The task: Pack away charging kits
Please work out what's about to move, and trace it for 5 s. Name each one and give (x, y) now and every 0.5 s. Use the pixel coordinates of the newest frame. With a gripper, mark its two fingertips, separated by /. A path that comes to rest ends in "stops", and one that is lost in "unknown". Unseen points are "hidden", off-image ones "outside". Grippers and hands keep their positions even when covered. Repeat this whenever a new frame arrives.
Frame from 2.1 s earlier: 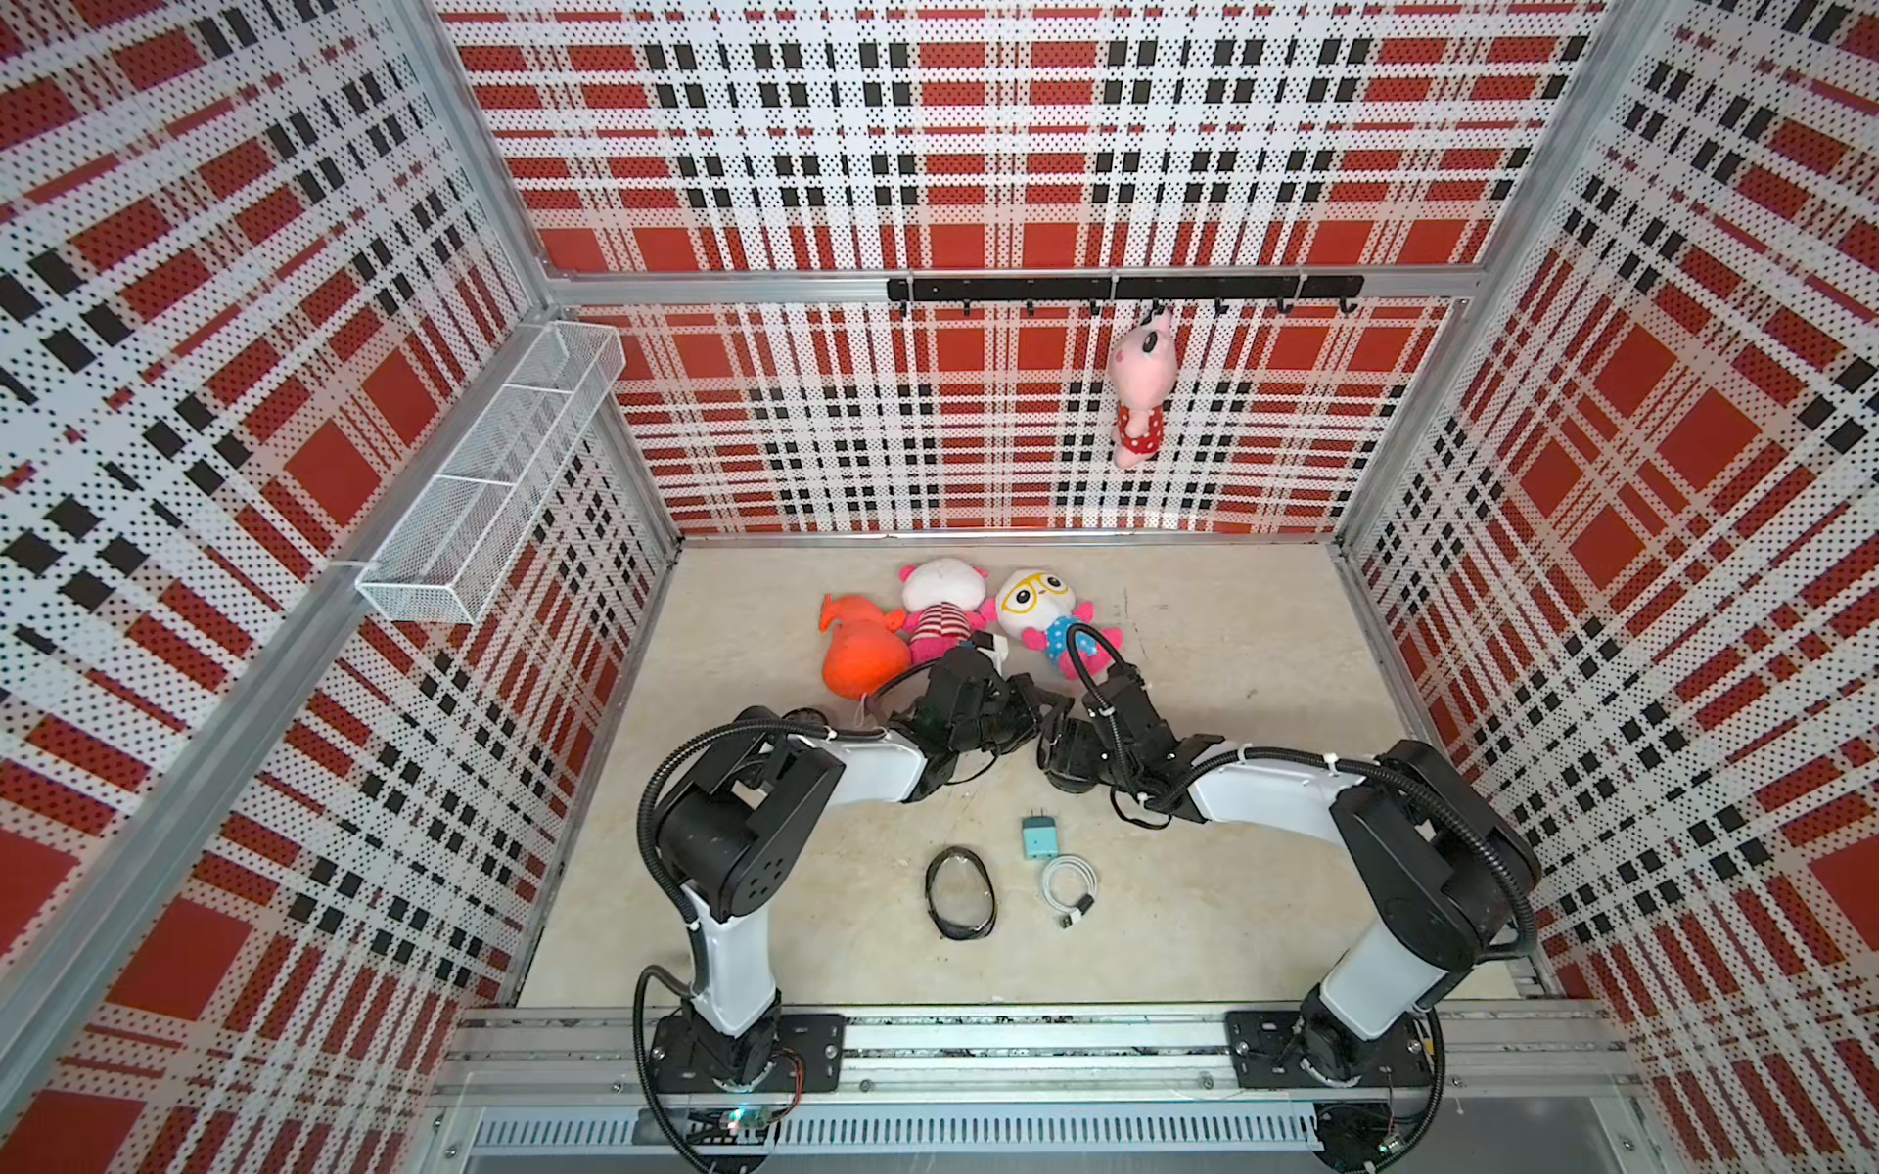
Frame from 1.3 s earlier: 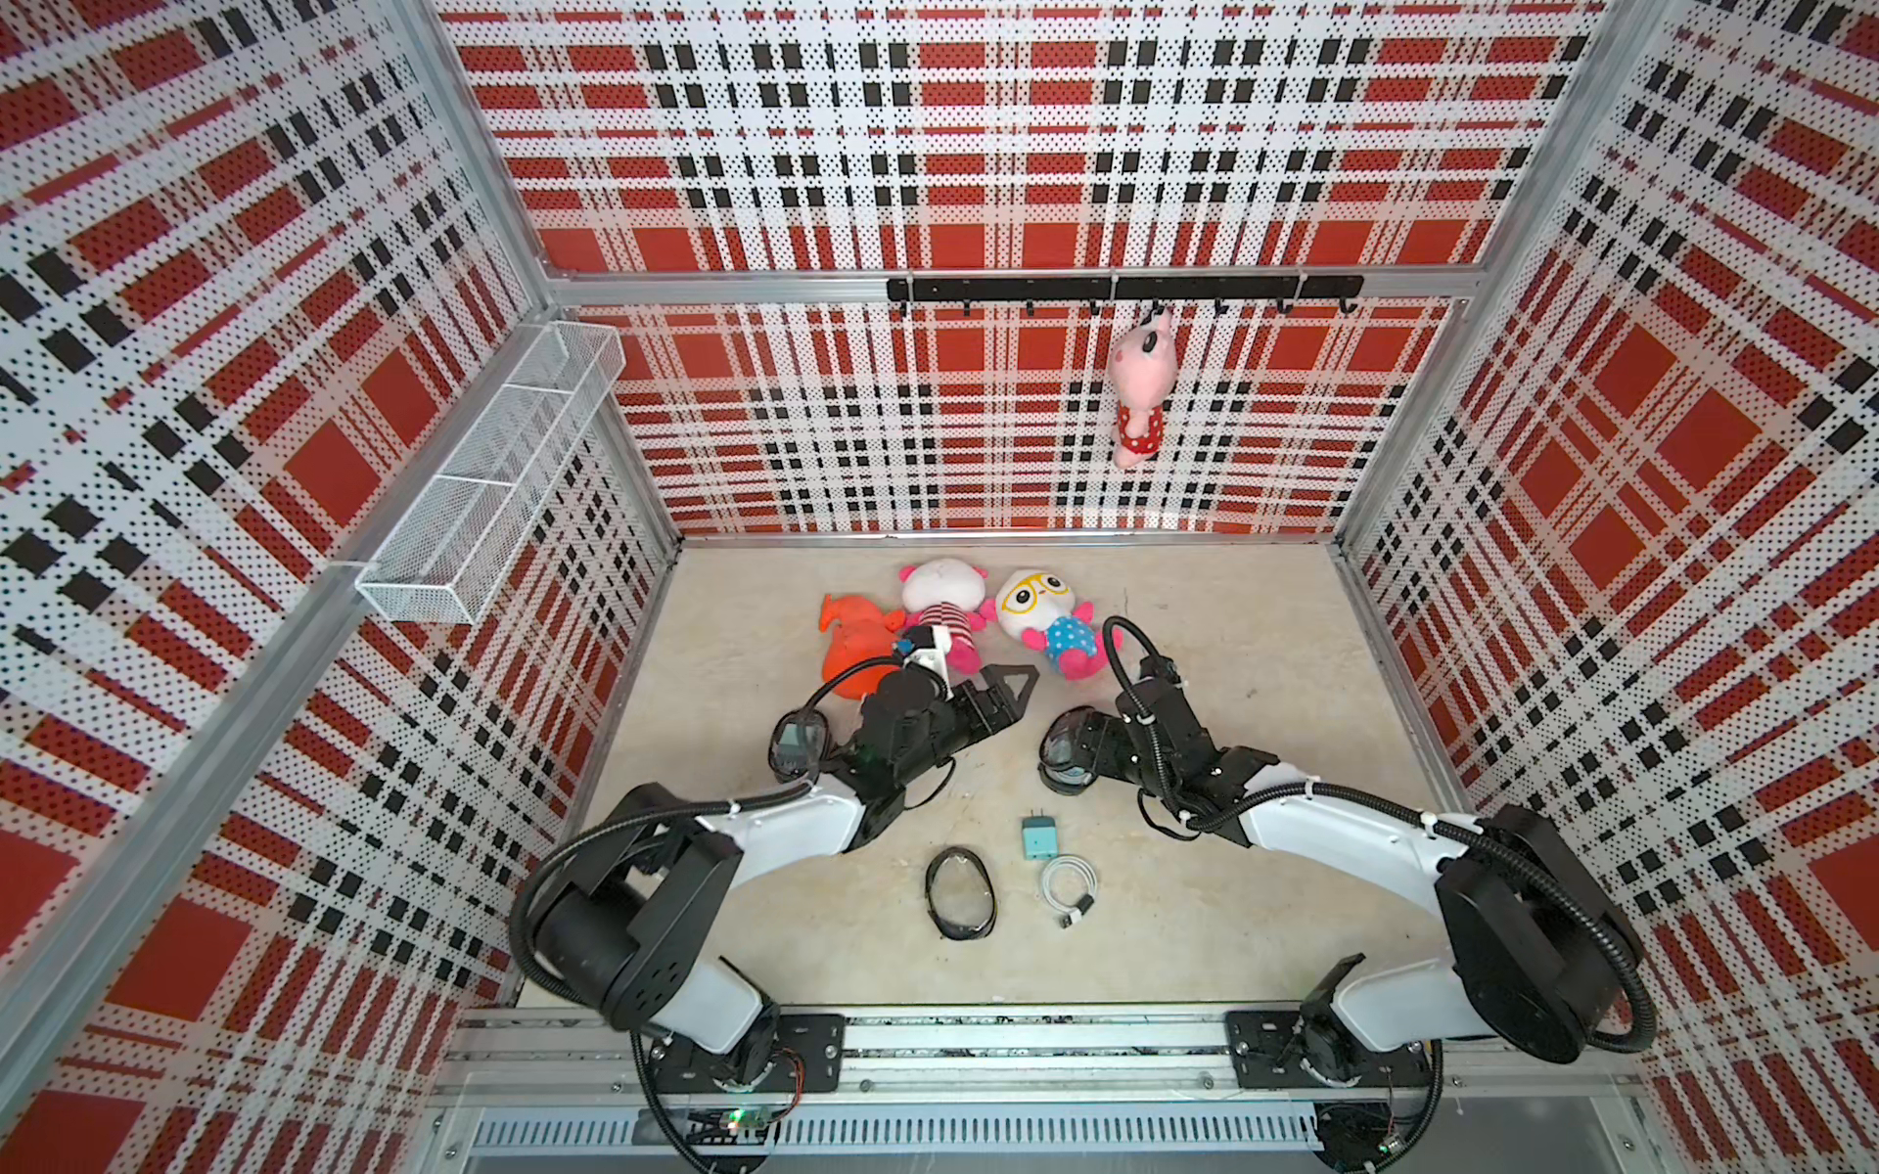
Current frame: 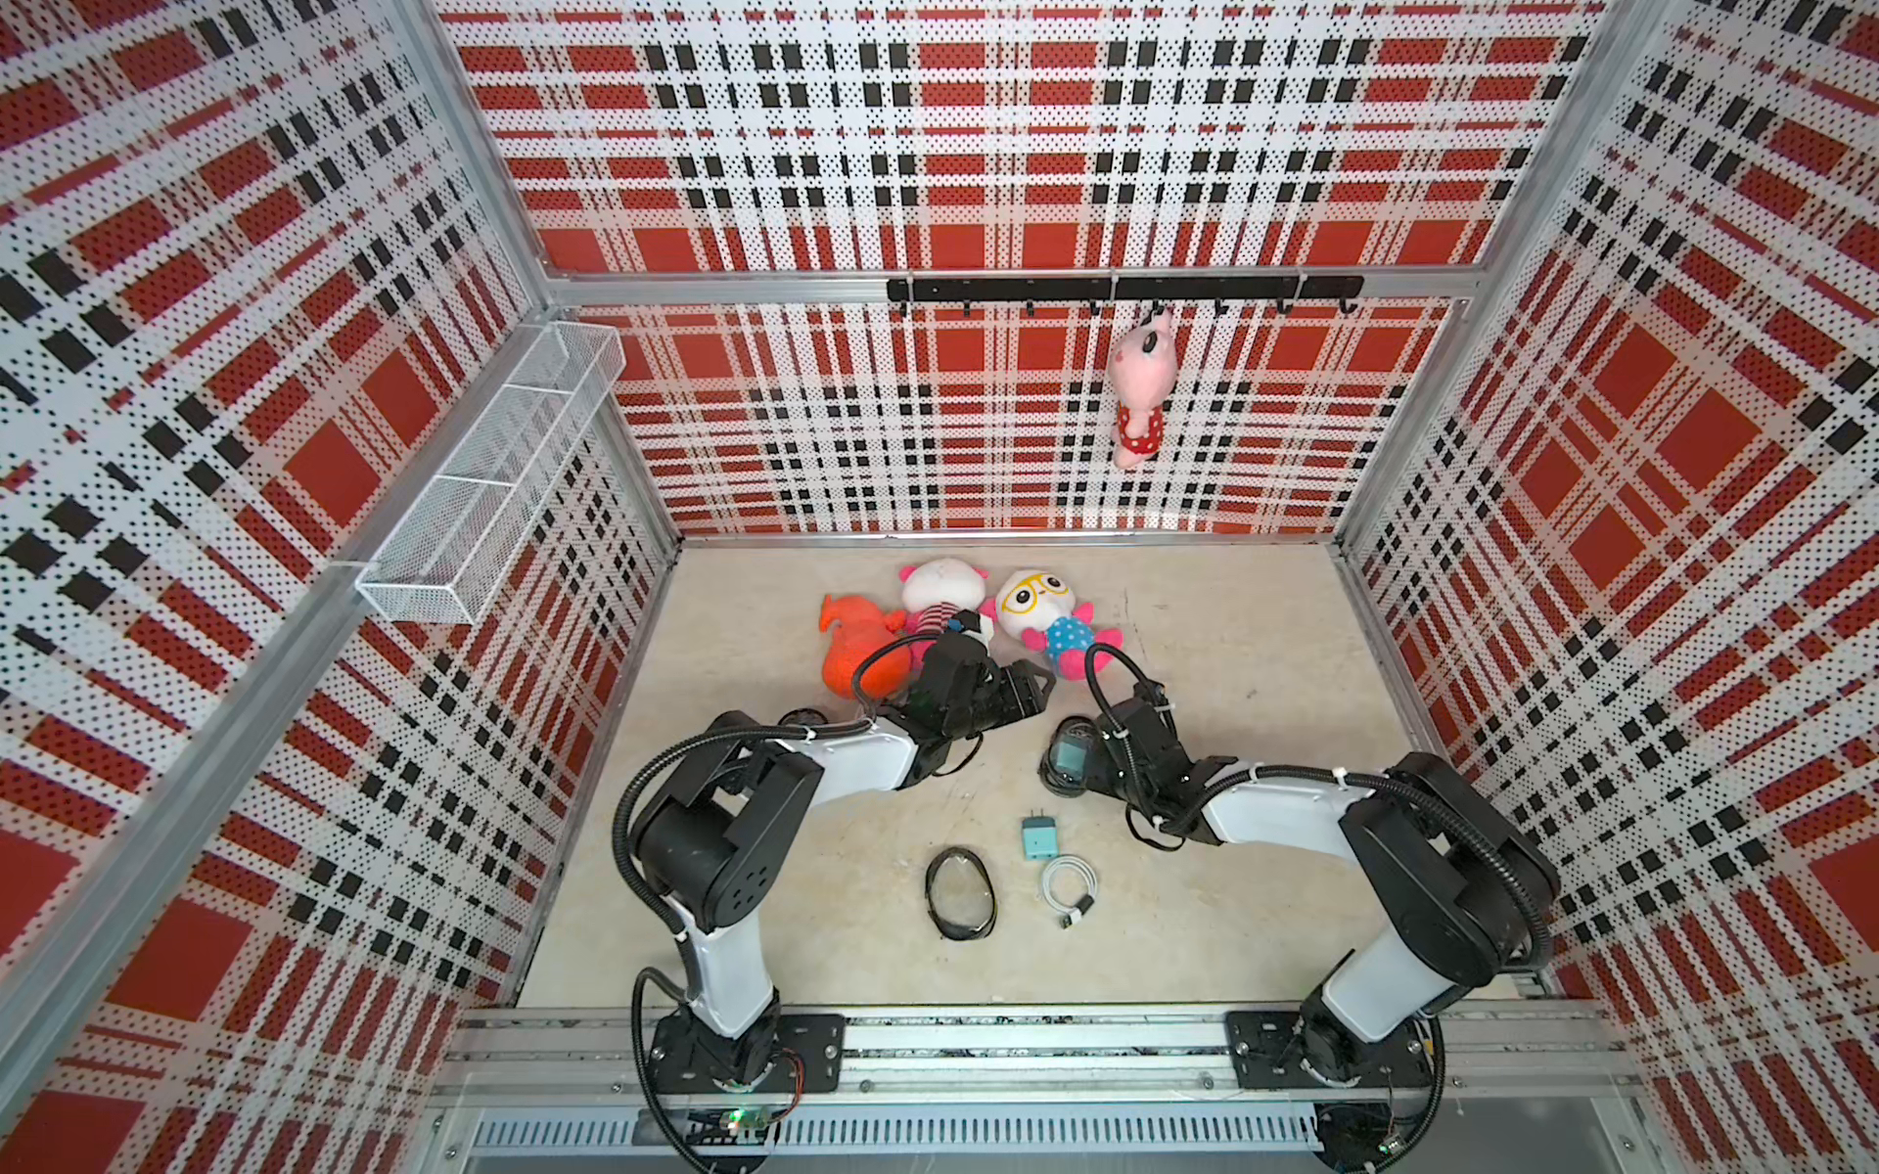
black oval zip case with clear lid: (1069, 757) (1063, 751) (1063, 751) (1063, 751) (1066, 748) (1069, 745) (1069, 745) (1060, 748) (1095, 696) (1104, 663) (1121, 653)
robot's left gripper: (1016, 691)/(1053, 678) (1029, 724)/(1064, 710) (1030, 736)/(1070, 720) (1041, 743)/(1078, 729) (1048, 741)/(1077, 728) (1064, 738)/(1083, 729) (1067, 737)/(1084, 730) (1056, 736)/(1073, 730) (1079, 671)/(1097, 671) (1076, 635)/(1095, 638) (1107, 638)/(1132, 646)
robot's right gripper: (1092, 758)/(1104, 762) (1088, 750)/(1094, 752) (1091, 750)/(1094, 751) (1090, 748)/(1093, 750) (1090, 748)/(1093, 750) (1091, 746)/(1094, 747) (1092, 746)/(1095, 747) (1105, 748)/(1140, 757) (1130, 715)/(1181, 731) (1152, 737)/(1185, 724) (1120, 748)/(1145, 727)

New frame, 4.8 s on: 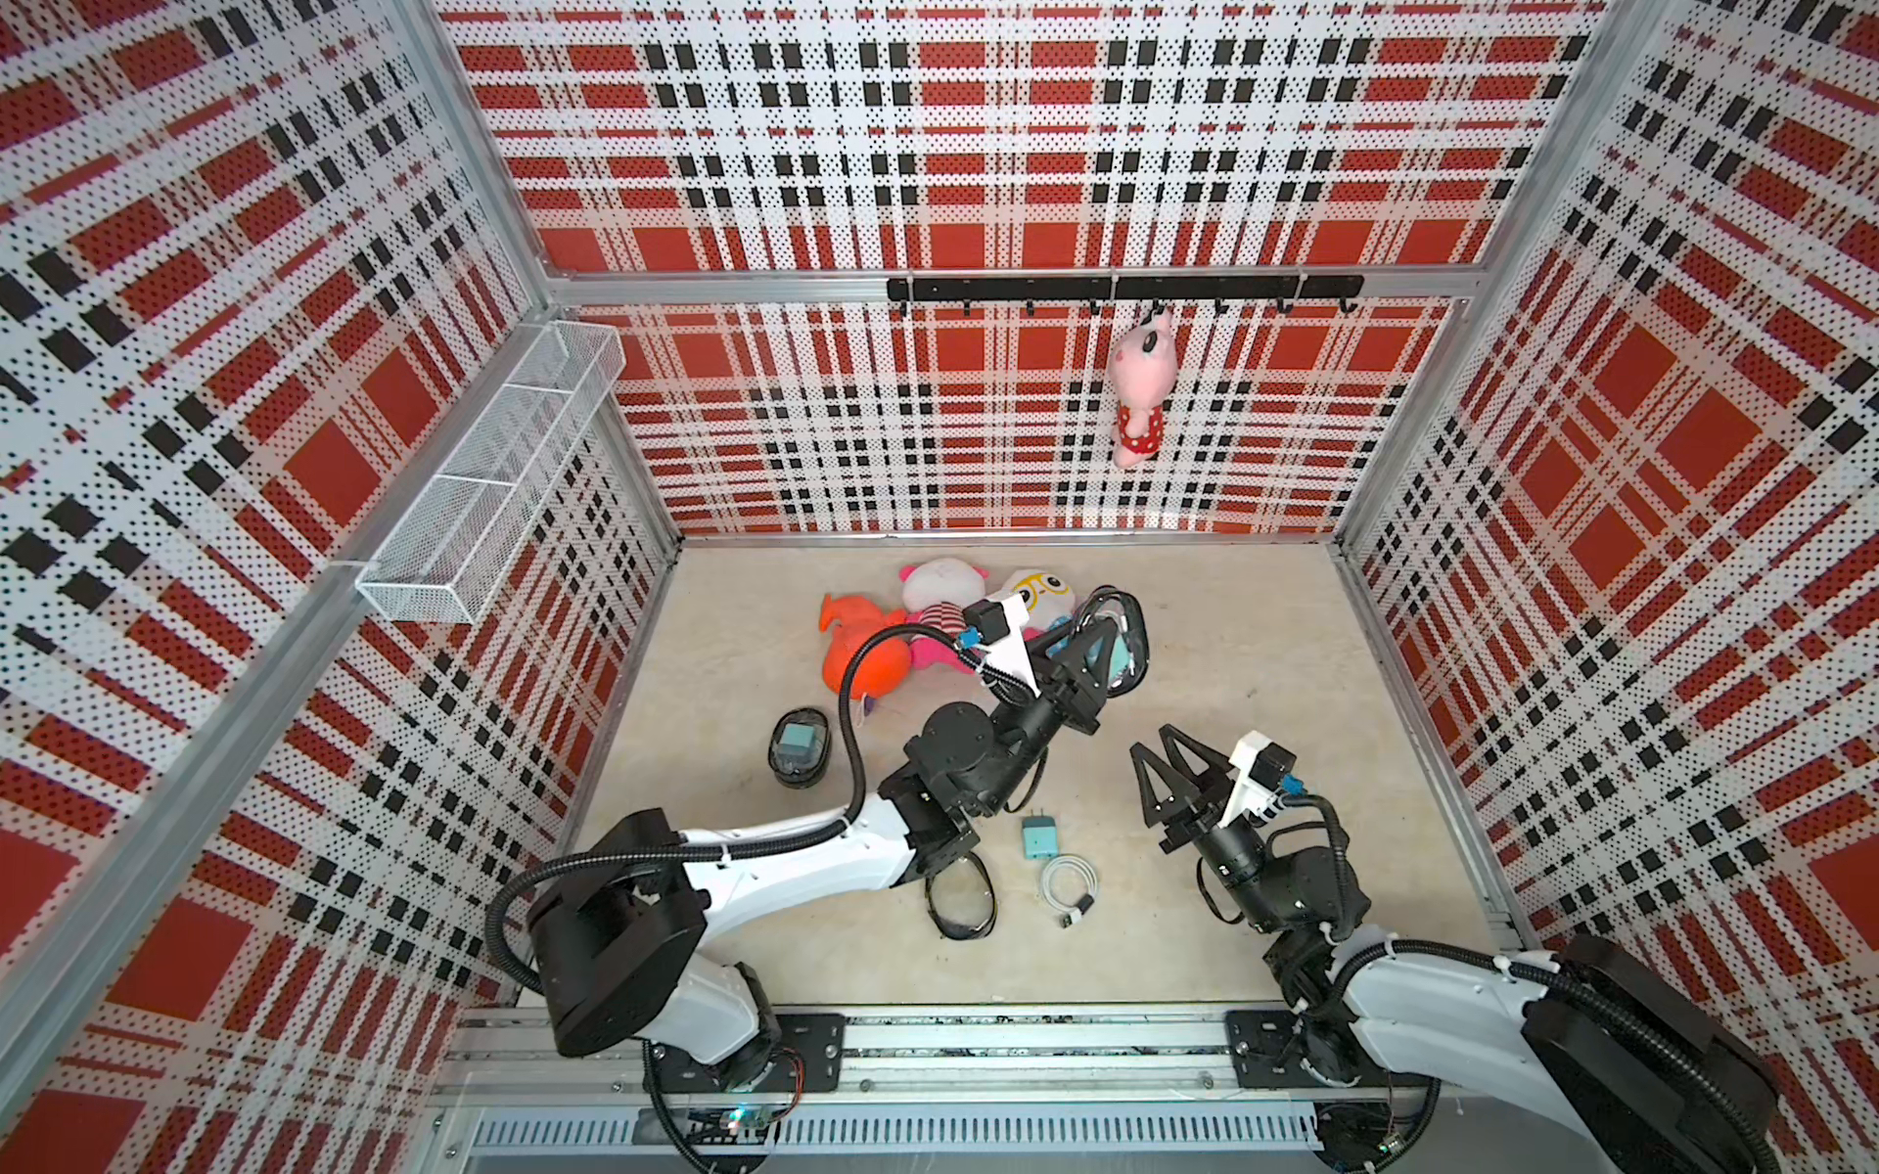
black oval zip case with clear lid: (1110, 643) (1139, 669) (1130, 657) (1135, 660) (1136, 658) (1134, 657) (1117, 664) (1082, 662) (1063, 664) stops
robot's left gripper: (1092, 620)/(1114, 625) (1120, 642)/(1150, 653) (1114, 634)/(1145, 643) (1118, 637)/(1150, 646) (1120, 636)/(1151, 646) (1117, 635)/(1148, 644) (1095, 640)/(1126, 648) (1053, 636)/(1081, 643) (1042, 637)/(1066, 646) stops
robot's right gripper: (1132, 750)/(1160, 731) (1113, 749)/(1132, 727) (1116, 743)/(1133, 721) (1110, 731)/(1124, 712) (1110, 724)/(1120, 711) (1111, 715)/(1112, 713) (1104, 718)/(1106, 716) (1088, 716)/(1089, 714) (1091, 712)/(1093, 710) stops

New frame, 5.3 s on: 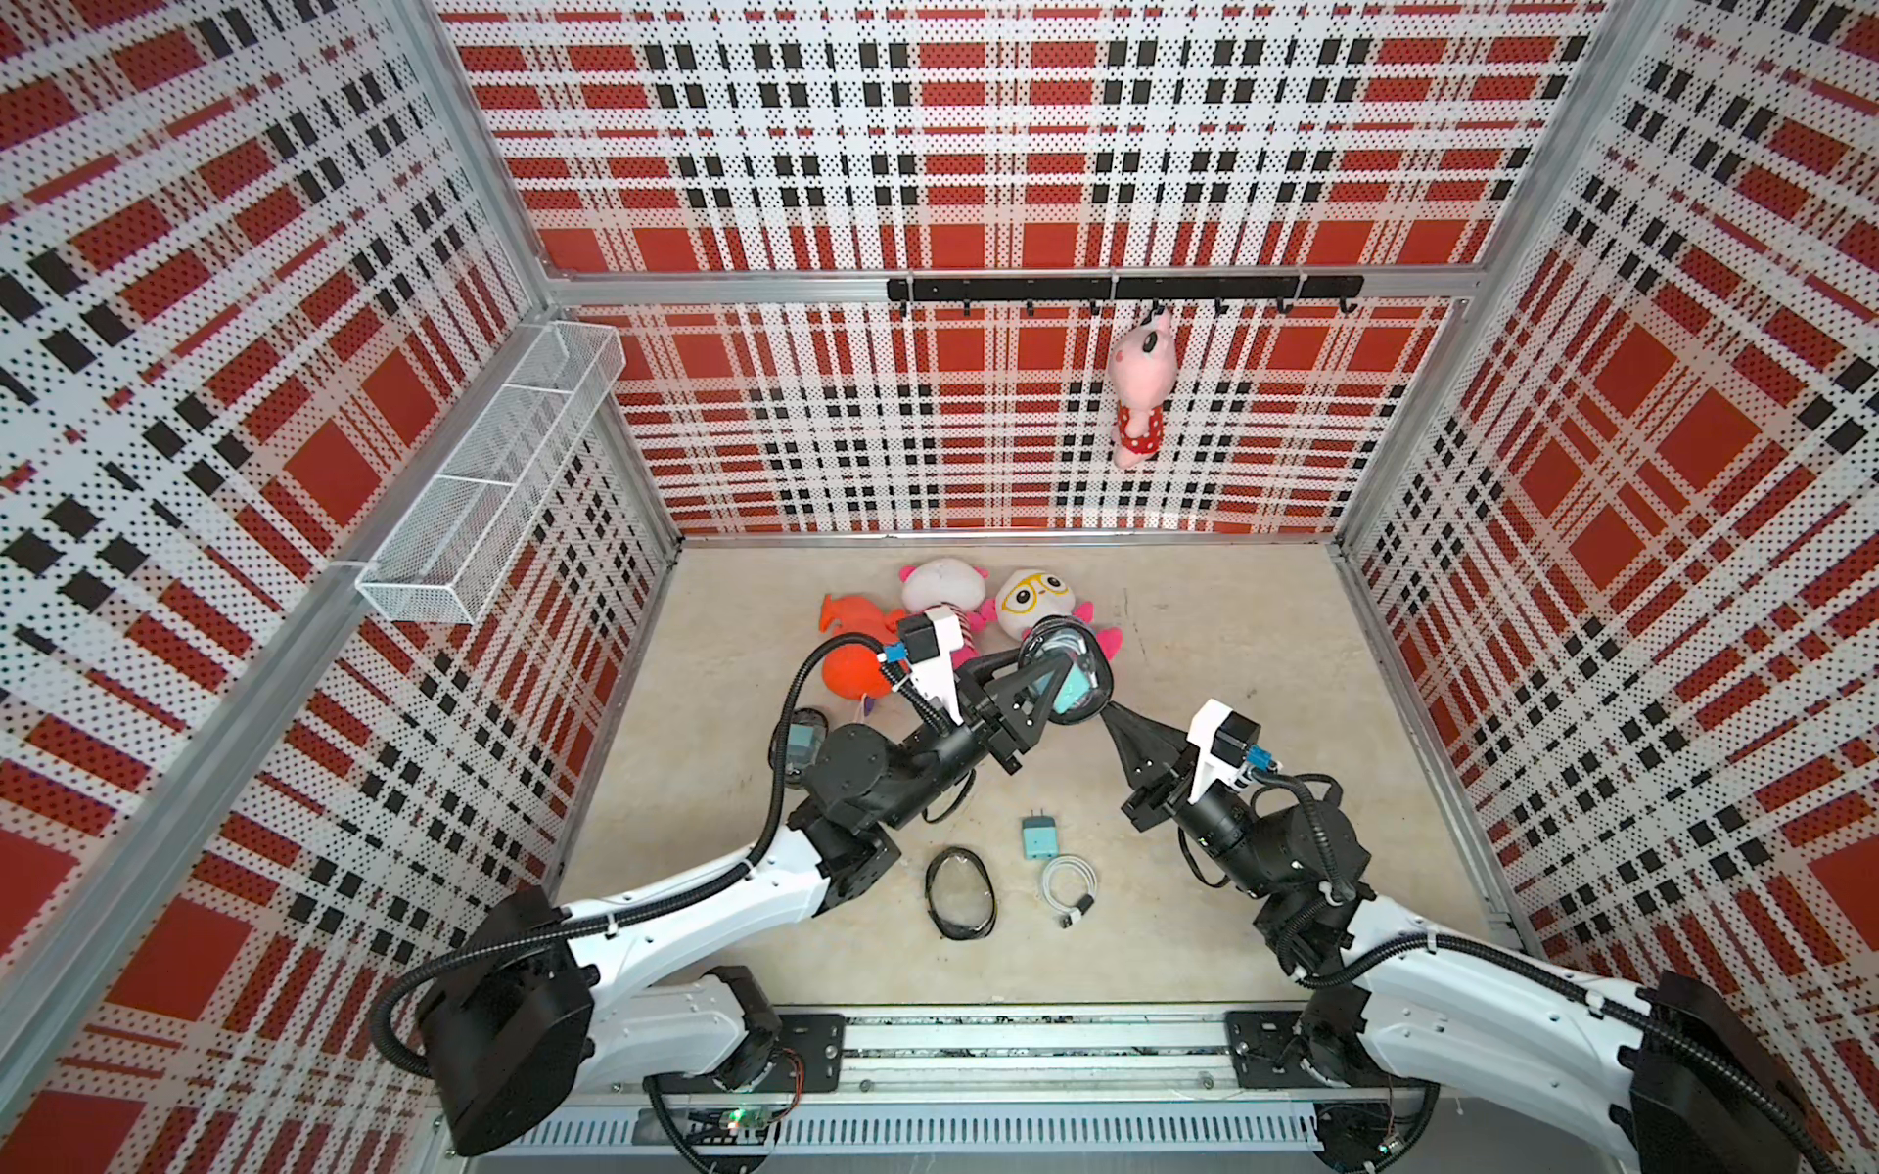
black oval zip case with clear lid: (1066, 669) (1075, 669) (1054, 678) (1057, 671) (1059, 665) (1075, 655) (1083, 652) (1090, 652) (1108, 648) (1133, 644) (1143, 651)
robot's left gripper: (1050, 644)/(1064, 656) (1061, 642)/(1075, 659) (1070, 640)/(1081, 656) (1071, 637)/(1081, 649) (1070, 635)/(1085, 646) (1093, 627)/(1111, 638) (1112, 621)/(1133, 634) (1110, 633)/(1130, 648) (1124, 641)/(1166, 676) (1111, 646)/(1157, 700) (1127, 648)/(1185, 719)
robot's right gripper: (1106, 708)/(1109, 706) (1105, 704)/(1107, 702) (1088, 705)/(1090, 702) (1097, 693)/(1099, 691) (1103, 675)/(1106, 673) (1119, 647)/(1122, 645) (1130, 630)/(1132, 628) (1127, 641)/(1130, 638) (1155, 629)/(1157, 627) (1170, 628)/(1172, 626) (1173, 629)/(1174, 627)

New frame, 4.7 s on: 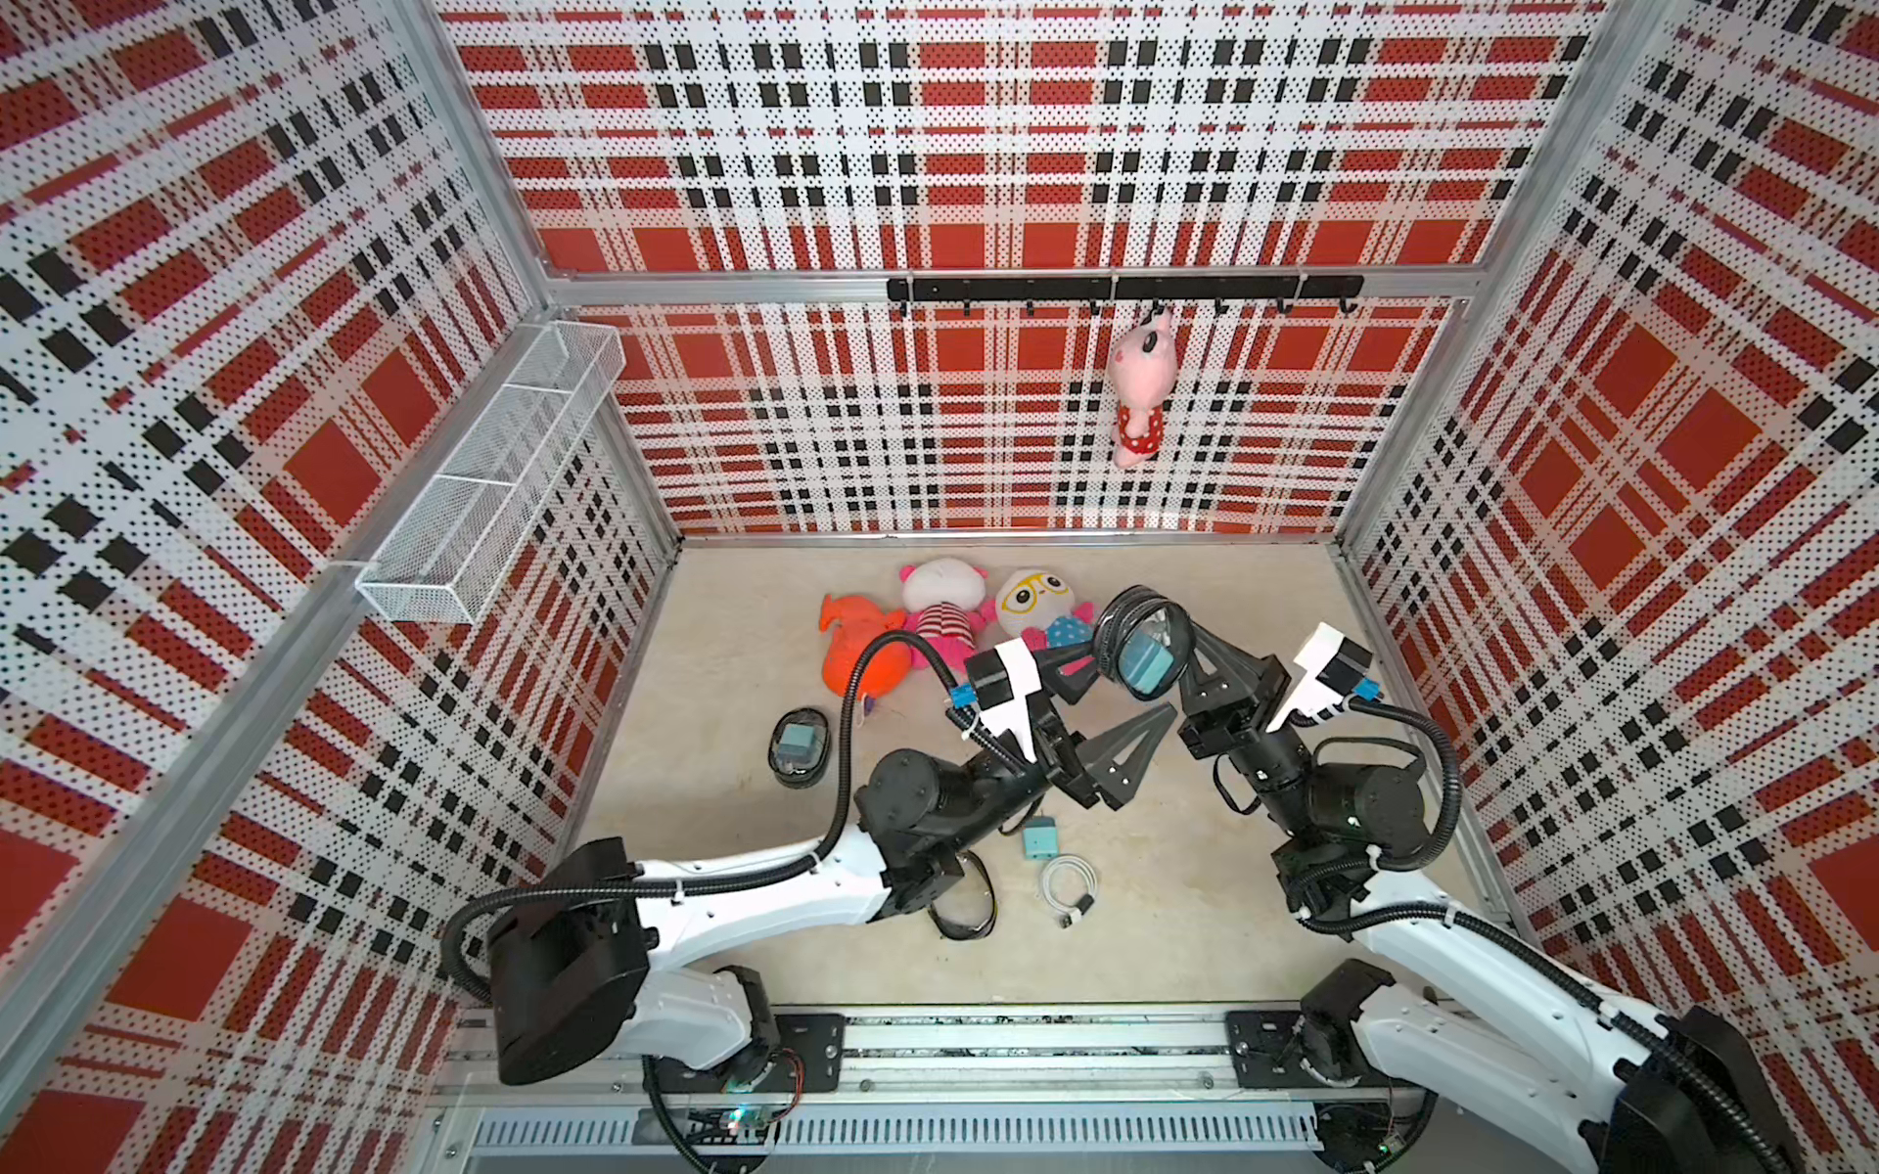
black oval zip case with clear lid: (1145, 643) (1141, 656) (1119, 637) (1107, 608) (1116, 602) (1110, 623) (1100, 641) (1115, 659) (1199, 634) (1219, 624) (1224, 610)
robot's left gripper: (1121, 640)/(1171, 708) (1122, 650)/(1177, 706) (1120, 638)/(1144, 661) (1116, 620)/(1133, 642) (1123, 624)/(1142, 640) (1121, 657)/(1142, 672) (1111, 672)/(1133, 687) (1113, 683)/(1139, 705) (1099, 646)/(1161, 724) (1109, 661)/(1184, 748) (1134, 625)/(1216, 699)
robot's right gripper: (1175, 626)/(1176, 624) (1163, 639)/(1164, 637) (1154, 636)/(1155, 635) (1151, 613)/(1153, 612) (1160, 602)/(1162, 600) (1155, 594)/(1158, 592) (1143, 588)/(1145, 586) (1160, 613)/(1163, 610) (1230, 586)/(1232, 584) stops

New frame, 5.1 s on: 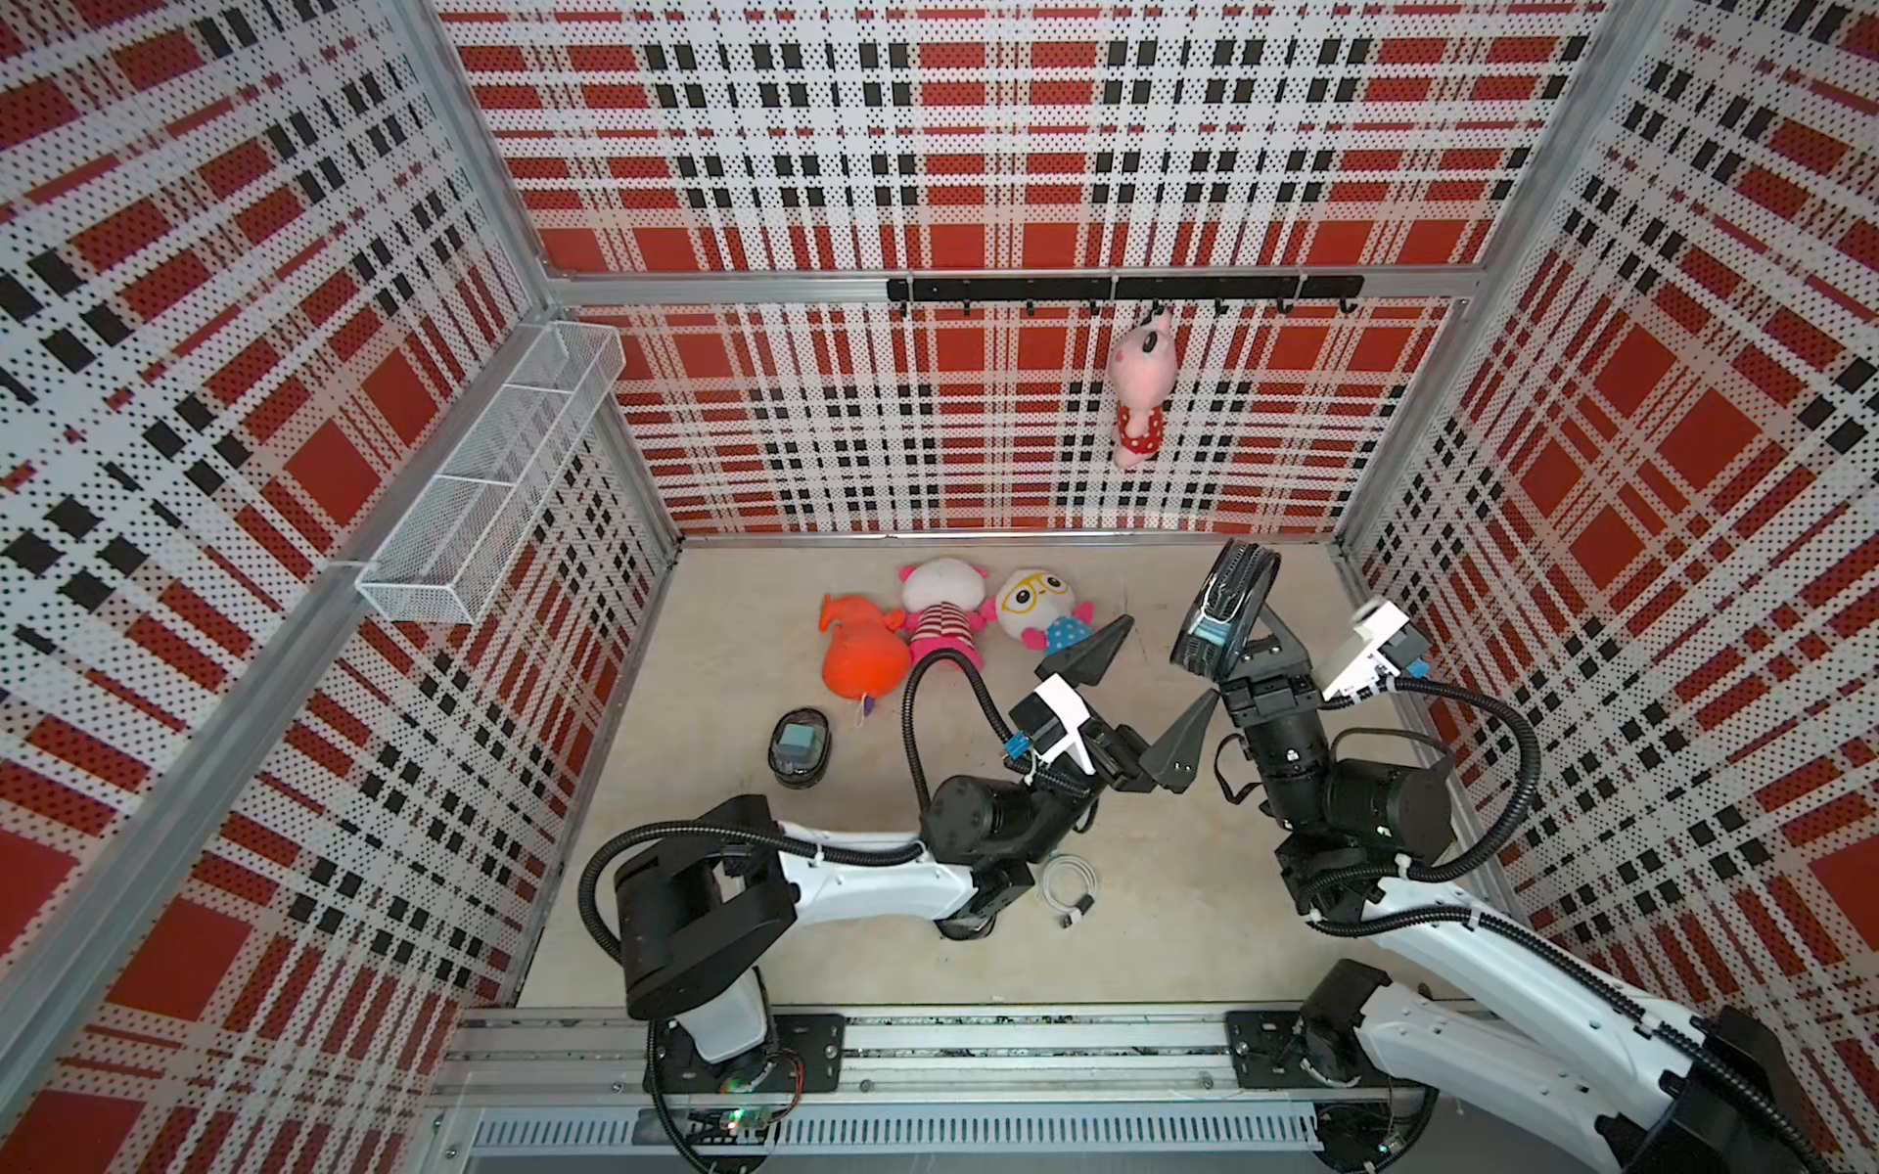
black oval zip case with clear lid: (1224, 608) (1207, 593) (1122, 575) (1132, 601) (1122, 595) (1115, 601) (1122, 601) (1124, 611) (1122, 603) (1138, 582) (1140, 581)
robot's left gripper: (1132, 621)/(1215, 694) (1119, 598)/(1202, 665) (1056, 588)/(1109, 634) (1102, 633)/(1128, 683) (1120, 637)/(1156, 693) (1114, 611)/(1142, 648) (1099, 590)/(1120, 617) (1095, 575)/(1123, 611) (1094, 594)/(1137, 635) (1118, 587)/(1166, 626) (1128, 580)/(1171, 616)
robot's right gripper: (1223, 581)/(1223, 580) (1201, 583)/(1201, 582) (1162, 596)/(1163, 596) (1157, 584)/(1159, 583) (1143, 578)/(1145, 577) (1148, 583)/(1149, 581) (1149, 593)/(1151, 592) (1144, 597)/(1145, 596) (1153, 585)/(1154, 584) (1173, 576)/(1174, 575) (1178, 578)/(1179, 577)

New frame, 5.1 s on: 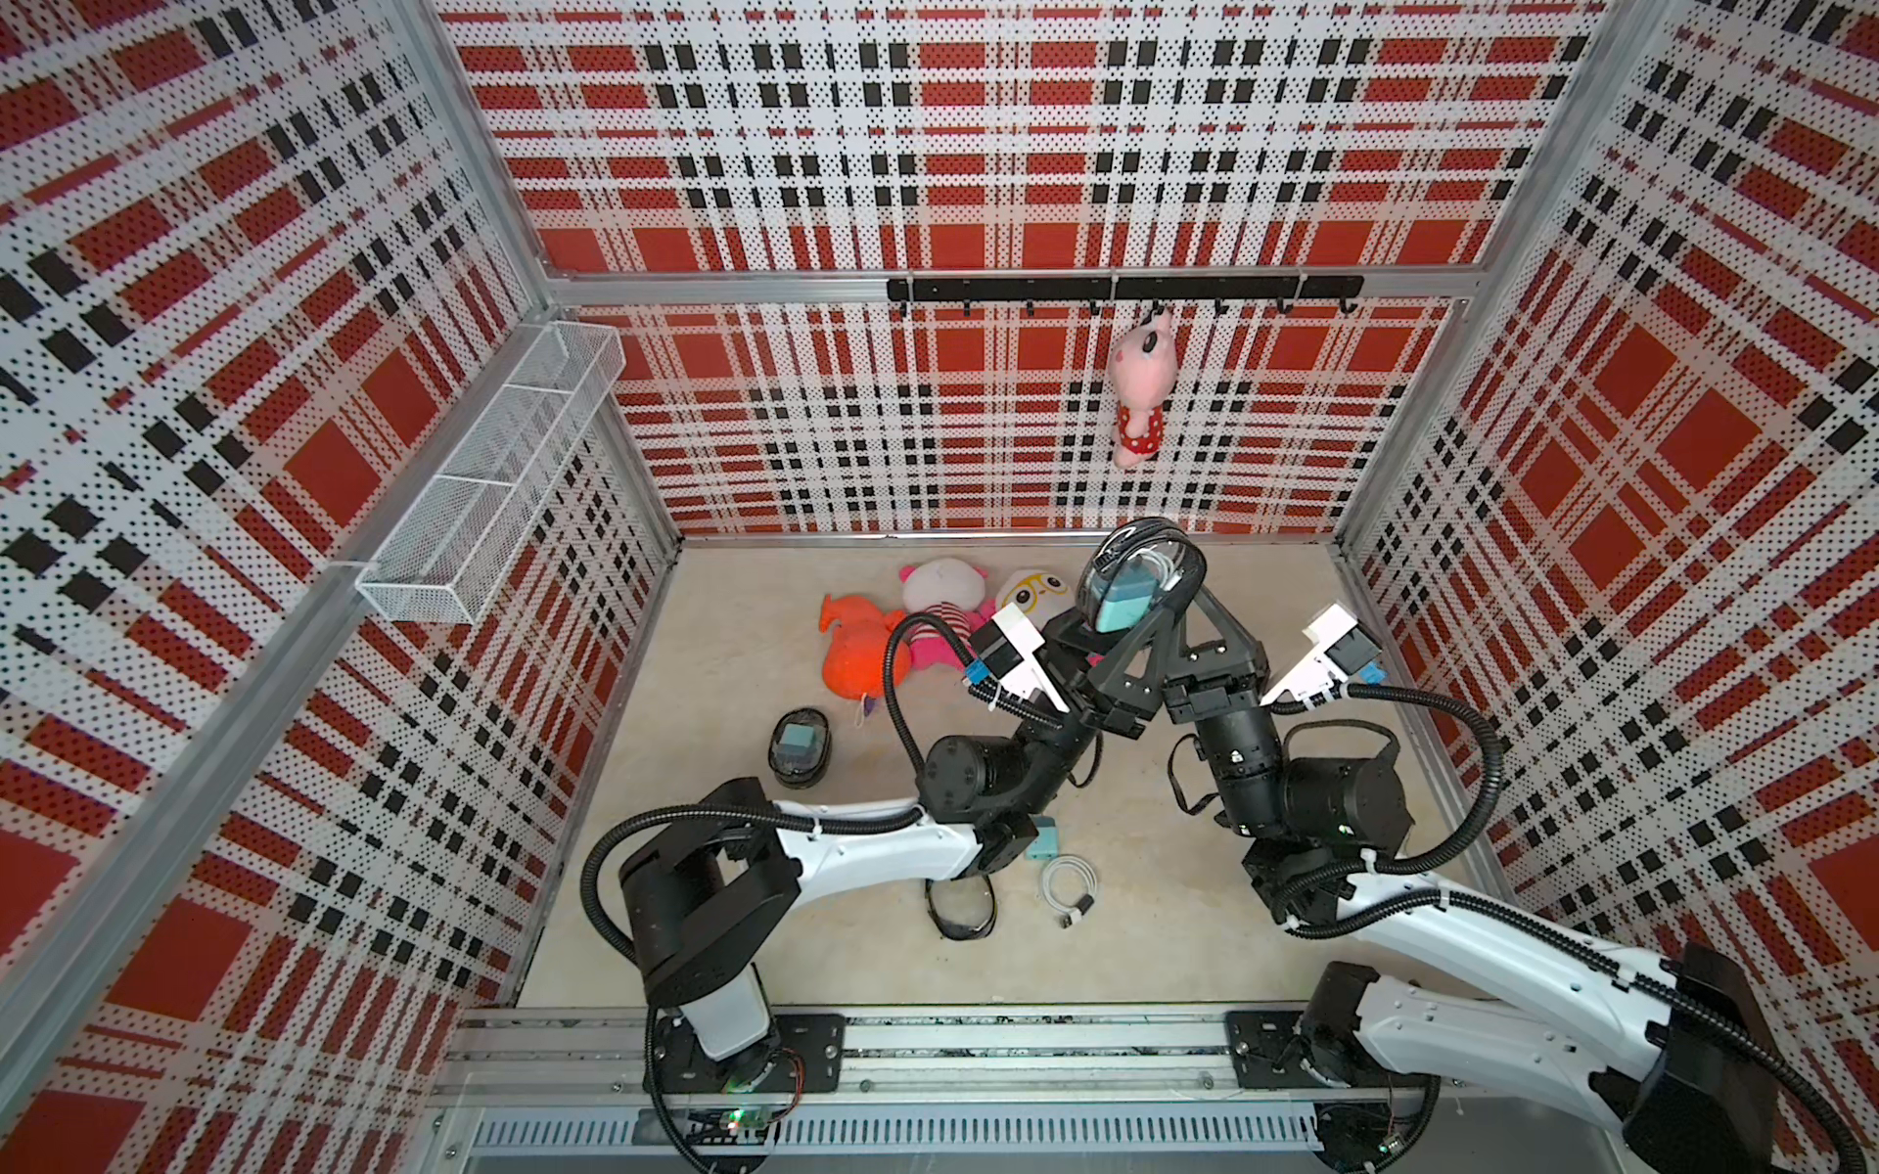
black oval zip case with clear lid: (1139, 581) (1124, 586) (1092, 596) (1058, 612) (1046, 645) (1051, 684) (1054, 690) (1060, 696) (1073, 707) (1038, 715) (968, 719)
robot's left gripper: (1133, 581)/(1169, 613) (1125, 572)/(1165, 608) (1100, 588)/(1116, 605) (1058, 609)/(1074, 624) (1038, 654)/(1057, 669) (1039, 687)/(1060, 701) (1044, 697)/(1066, 711) (1050, 710)/(1072, 724) (1056, 724)/(1077, 739) (1077, 724)/(1099, 741) (990, 713)/(1010, 719)
robot's right gripper: (1175, 580)/(1176, 580) (1167, 586)/(1168, 585) (1143, 601)/(1145, 600) (1120, 604)/(1123, 602) (1102, 658)/(1105, 655) (1106, 672)/(1108, 668) (1095, 666)/(1097, 663) (1098, 663)/(1099, 660) (1111, 655)/(1112, 651) (1110, 649)/(1111, 646) (1119, 678)/(1176, 586)

